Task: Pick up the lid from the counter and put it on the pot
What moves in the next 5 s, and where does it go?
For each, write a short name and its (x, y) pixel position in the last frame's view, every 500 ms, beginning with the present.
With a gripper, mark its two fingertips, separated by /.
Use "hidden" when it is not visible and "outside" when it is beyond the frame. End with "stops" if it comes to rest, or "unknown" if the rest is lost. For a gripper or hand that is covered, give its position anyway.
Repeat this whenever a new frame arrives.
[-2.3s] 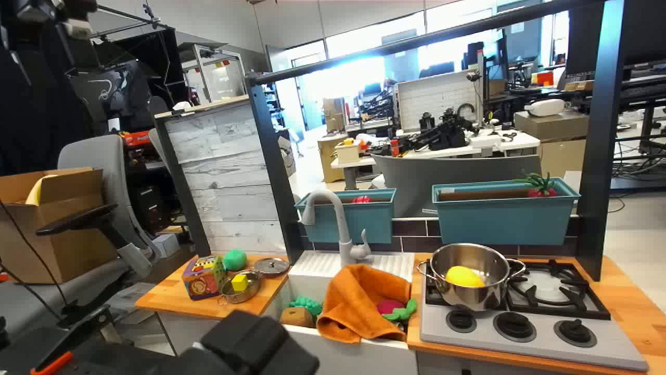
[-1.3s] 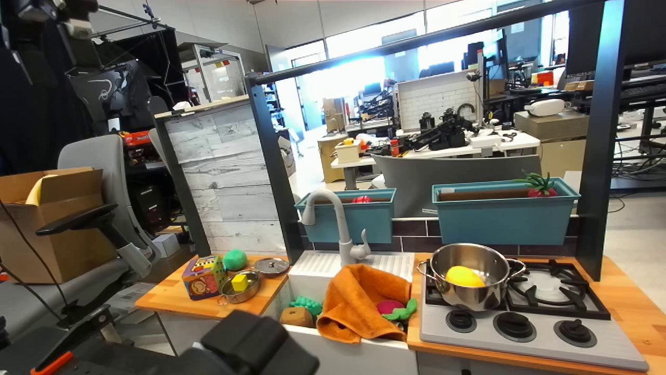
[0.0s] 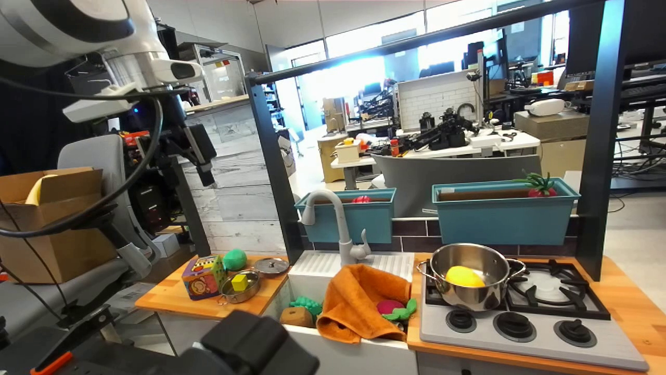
gripper: (210, 184)/(178, 187) (238, 204)/(213, 202) (248, 227)/(227, 219) (265, 238)/(249, 228) (277, 268)/(263, 257) (276, 275)/(266, 266) (271, 274)/(269, 271) (270, 272)/(269, 272) (268, 266)/(263, 264) (273, 257)/(261, 250) (278, 257)/(264, 248)

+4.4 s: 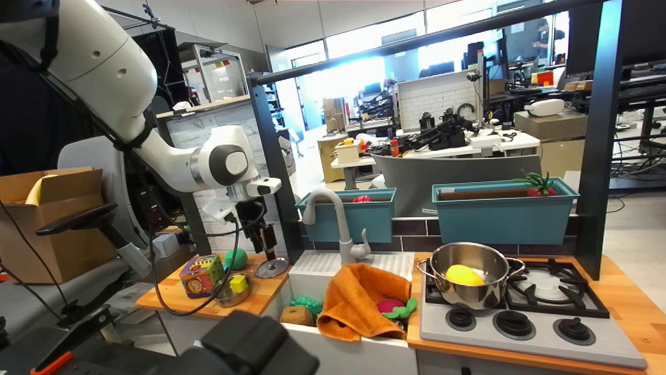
small silver lid: (272, 268) (272, 268) (272, 268) (272, 268) (273, 269) (273, 270) (271, 267) (260, 260) (246, 252) (223, 274) (221, 280)
gripper: (272, 258)/(261, 252) (277, 256)/(263, 248) (279, 263)/(266, 254) (281, 271)/(269, 261) (279, 273)/(272, 266) (276, 271)/(273, 267) (275, 269)/(273, 267) (269, 242)/(265, 240) (252, 244)/(248, 243) (227, 272)/(222, 271) (222, 278)/(217, 278)

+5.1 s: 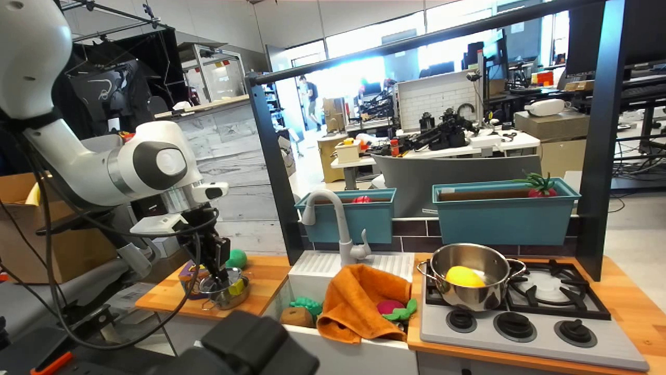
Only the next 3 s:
gripper: (224, 277)/(219, 277) (238, 267)/(233, 266) (241, 272)/(236, 272) (232, 281)/(227, 281) (231, 283)/(226, 283) (232, 283)/(227, 283) (241, 280)/(223, 281)

